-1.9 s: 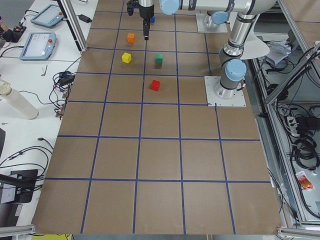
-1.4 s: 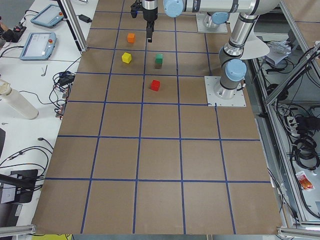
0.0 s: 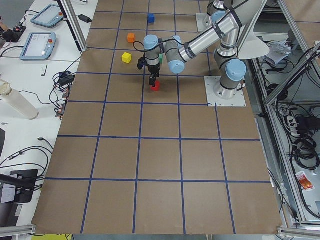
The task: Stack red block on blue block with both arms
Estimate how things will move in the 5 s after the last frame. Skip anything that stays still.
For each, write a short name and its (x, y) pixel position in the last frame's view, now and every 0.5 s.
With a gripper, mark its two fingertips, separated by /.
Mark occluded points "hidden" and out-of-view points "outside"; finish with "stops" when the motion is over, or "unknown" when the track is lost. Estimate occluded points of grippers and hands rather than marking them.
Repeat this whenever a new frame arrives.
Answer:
red block: (155, 86) (151, 77) (146, 68) (143, 57) (144, 44) (144, 46) stops
robot's left gripper: (154, 87)/(158, 78) (154, 90)/(157, 81) (150, 83)/(152, 77) (142, 58)/(142, 53) (144, 46)/(145, 42) (144, 50)/(145, 46) (140, 50)/(142, 42) (138, 47)/(141, 38) (149, 43)/(152, 33) (151, 43)/(153, 34) (151, 44)/(153, 35)
robot's right gripper: outside outside outside (156, 0)/outside (156, 1)/outside (156, 1)/outside (156, 0)/outside (155, 0)/outside (151, 7)/(153, 0) (145, 22)/(146, 15) (143, 36)/(144, 29)

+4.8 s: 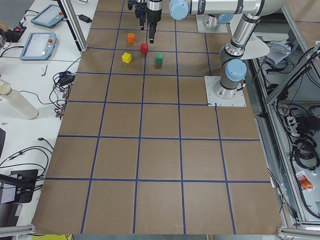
red block: (144, 49) (144, 49) (144, 49) (144, 49) (144, 36) (143, 23) (143, 14) hidden hidden hidden hidden
robot's right gripper: (143, 30)/(145, 23) (143, 41)/(144, 34) (144, 49)/(145, 42) (145, 53)/(146, 46) (144, 50)/(145, 45) (143, 28)/(143, 25) (146, 14)/(146, 10) (149, 10)/(148, 7) (150, 12)/(149, 9) (152, 14)/(151, 10) (153, 15)/(152, 12)

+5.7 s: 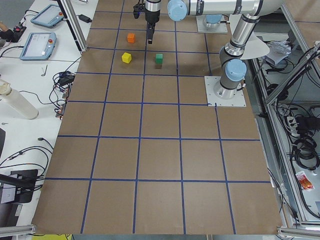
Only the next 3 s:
robot's right gripper: (153, 15)/(152, 12) (153, 15)/(152, 12) (154, 15)/(152, 9) (155, 5)/outside outside outside outside

